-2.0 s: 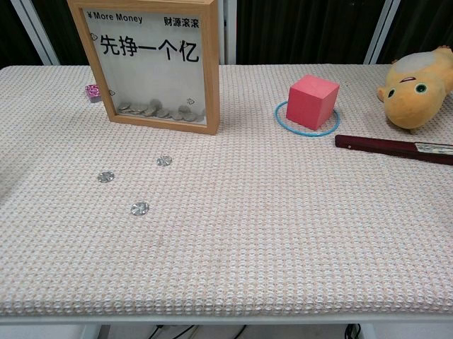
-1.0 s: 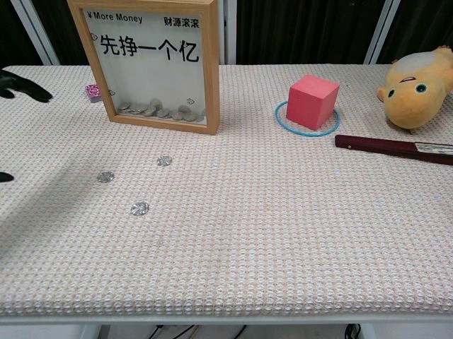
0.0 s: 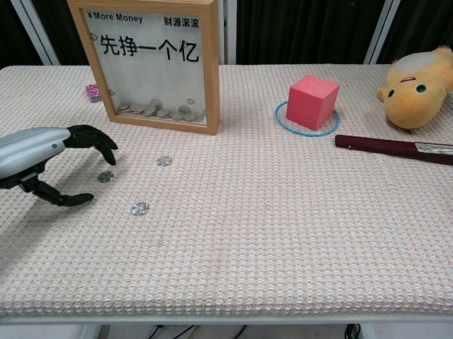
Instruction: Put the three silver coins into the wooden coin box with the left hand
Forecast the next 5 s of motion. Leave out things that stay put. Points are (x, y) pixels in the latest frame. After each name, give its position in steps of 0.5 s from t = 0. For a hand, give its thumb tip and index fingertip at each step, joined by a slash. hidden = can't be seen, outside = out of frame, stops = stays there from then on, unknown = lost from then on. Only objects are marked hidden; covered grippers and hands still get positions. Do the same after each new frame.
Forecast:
silver coin: (105, 177) (105, 177) (106, 177) (106, 178) (108, 178) (107, 178) (106, 176) (106, 174) (109, 169) (103, 152) hidden
left robot hand: (93, 196)/(114, 164) (90, 196)/(105, 173) (94, 191)/(108, 174) (98, 186)/(110, 176) (101, 183)/(111, 177) (103, 183)/(114, 177) (106, 181)/(113, 174) (106, 173)/(107, 165) (108, 168)/(107, 165) (102, 151)/(101, 148) outside

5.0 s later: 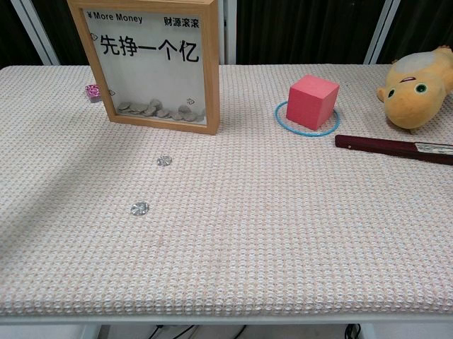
left robot hand: outside outside outside outside outside outside outside (88, 62)/(113, 41) (120, 147)/(135, 116) (145, 165)/(158, 136) (154, 174)/(166, 152)

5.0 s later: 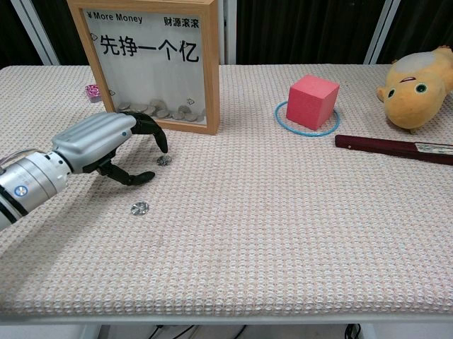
silver coin: (164, 161) (164, 161) (164, 161) (164, 161) (165, 159) (163, 158) (161, 160) (161, 159) (162, 150) (112, 94) hidden
left robot hand: (154, 174)/(166, 152) (155, 169)/(165, 155) (156, 167)/(167, 157) (158, 167)/(169, 158) (160, 165)/(171, 158) (163, 162)/(170, 158) (163, 164)/(166, 154) (162, 160)/(163, 155) (162, 151)/(163, 148) (109, 94)/(109, 89) outside

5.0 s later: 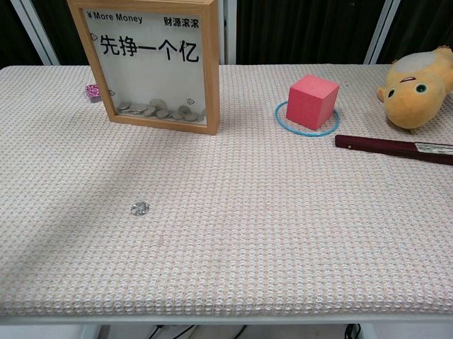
silver coin: hidden hidden hidden hidden (172, 103) (189, 114) (195, 117) stops
left robot hand: outside outside outside outside outside outside (64, 109)/(93, 51) (84, 184)/(107, 139) (112, 219)/(136, 179) (119, 224)/(138, 194) (124, 221)/(139, 202)

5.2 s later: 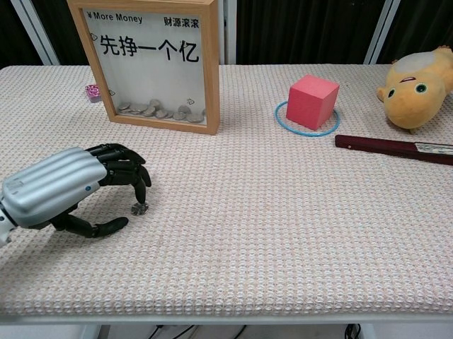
silver coin: (139, 208) (139, 208) (139, 208) (139, 209) (140, 209) (141, 208) (142, 208) (141, 209) (140, 207) (140, 203) (106, 119)
left robot hand: (127, 220)/(142, 203) (127, 220)/(145, 203) (125, 219)/(144, 204) (126, 217)/(145, 207) (128, 216)/(147, 208) (133, 213)/(150, 208) (137, 212)/(149, 205) (137, 211)/(144, 202) (137, 208)/(142, 200) (139, 203)/(142, 200) (103, 120)/(103, 115)

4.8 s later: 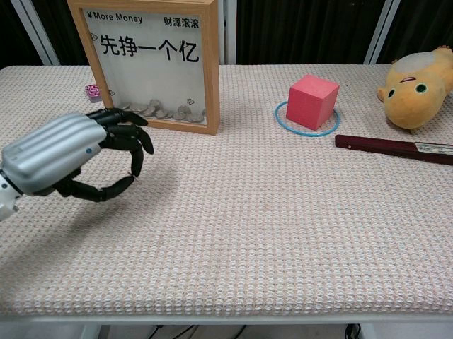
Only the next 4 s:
silver coin: (134, 177) (65, 33) hidden hidden hidden hidden (167, 113) stops
left robot hand: (132, 178)/(135, 175) (59, 32)/(55, 25) outside outside outside outside outside outside outside

